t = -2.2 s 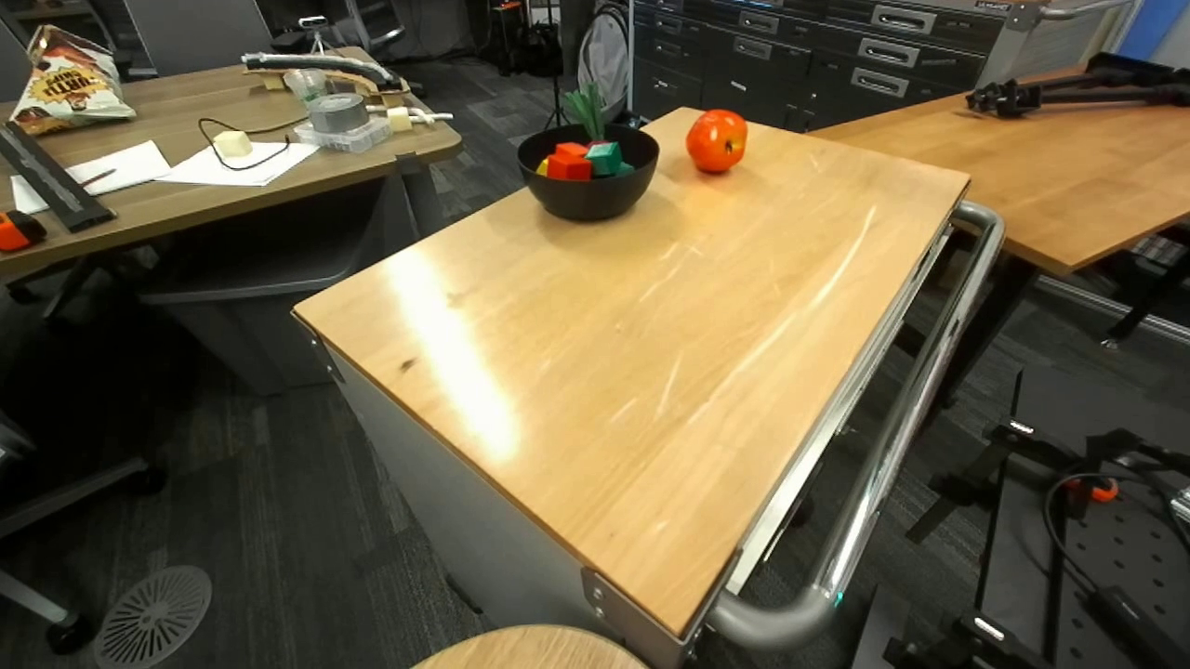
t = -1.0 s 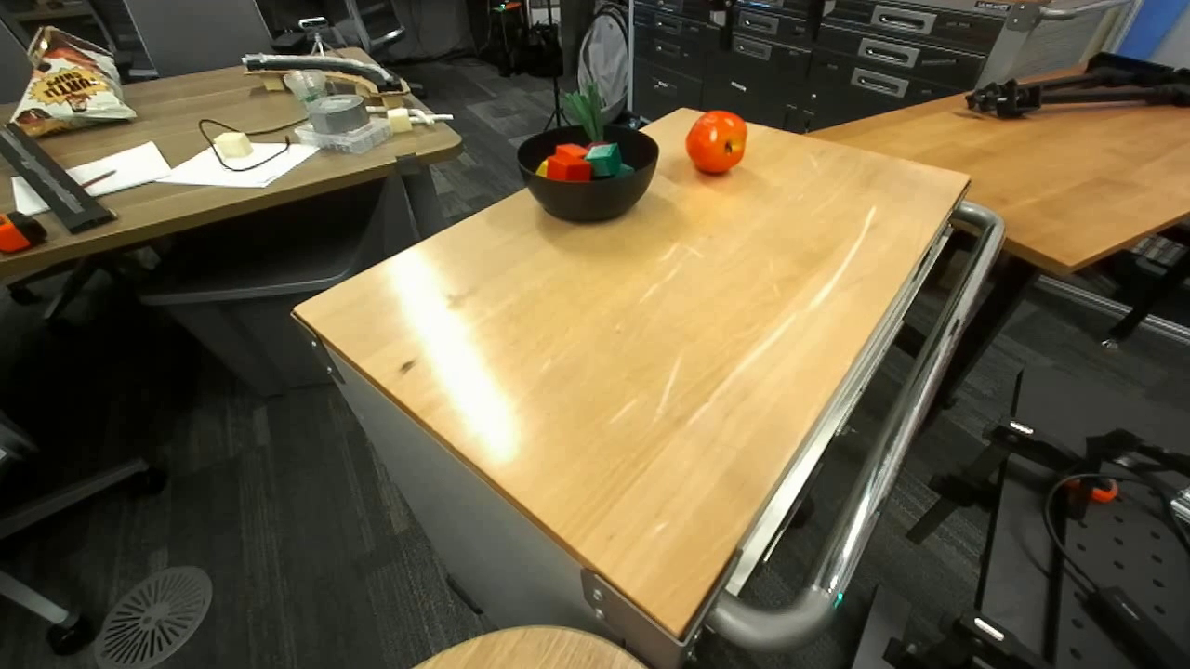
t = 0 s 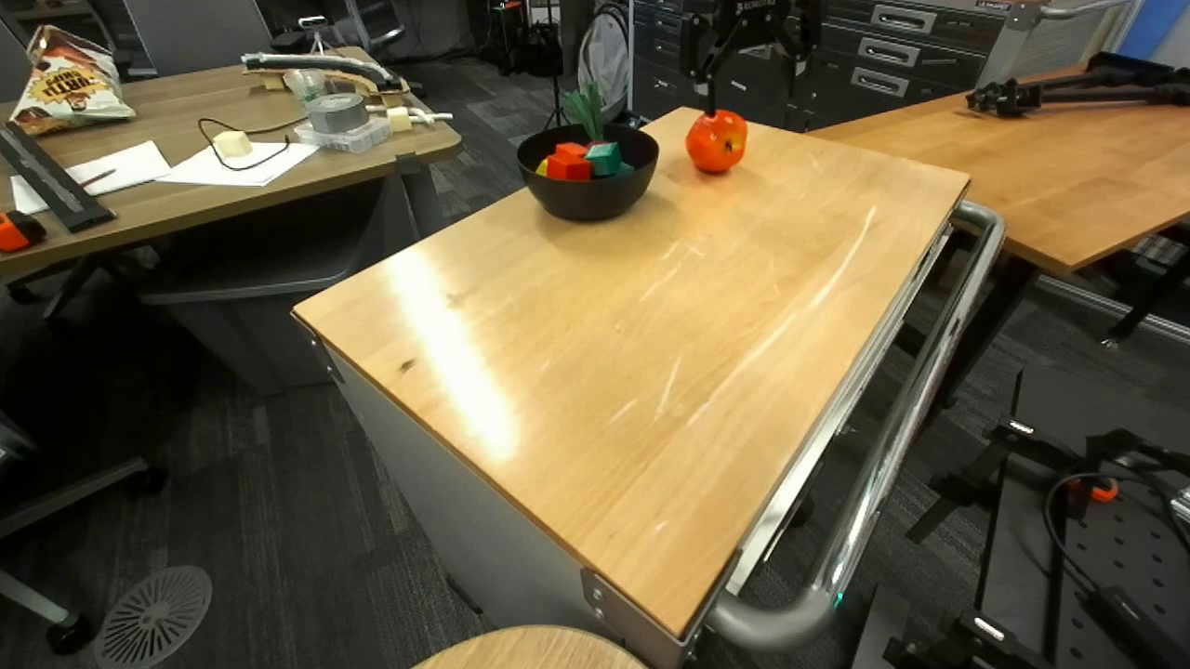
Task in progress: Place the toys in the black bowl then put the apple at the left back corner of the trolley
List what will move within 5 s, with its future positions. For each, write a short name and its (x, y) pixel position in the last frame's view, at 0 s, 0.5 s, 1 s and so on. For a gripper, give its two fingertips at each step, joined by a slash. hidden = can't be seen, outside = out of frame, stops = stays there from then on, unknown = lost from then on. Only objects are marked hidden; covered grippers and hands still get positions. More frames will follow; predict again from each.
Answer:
red apple: (716, 143) (716, 143) (719, 143) (733, 133) (755, 89) (778, 46) (697, 115) (637, 216) (637, 281) (656, 318) (676, 348)
gripper: (784, 103)/(714, 120) (766, 131)/(700, 148) (755, 147)/(695, 164) (763, 154)/(711, 170) (829, 120)/(770, 138) (840, 56)/(774, 60) (742, 125)/(667, 142) (689, 216)/(610, 260) (694, 270)/(635, 341) (710, 295)/(665, 383) (732, 329)/(698, 420)

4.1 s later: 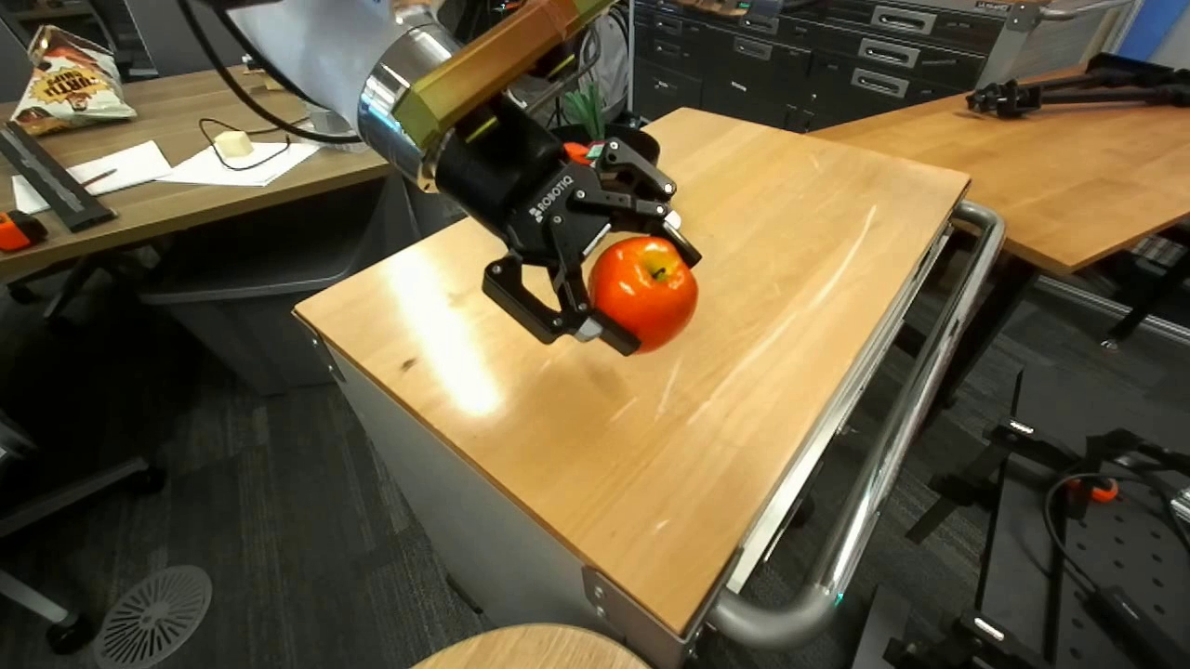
red apple: (642, 295) (662, 326) (682, 356) (692, 368) (697, 368) (708, 373) (703, 372) stops
gripper: (697, 272)/(642, 349) (717, 310)/(676, 400) (735, 332)/(703, 421) (739, 334)/(710, 422) (743, 332)/(715, 418) (754, 336)/(729, 423) (743, 320)/(713, 418) (669, 176)/(593, 261) outside outside outside

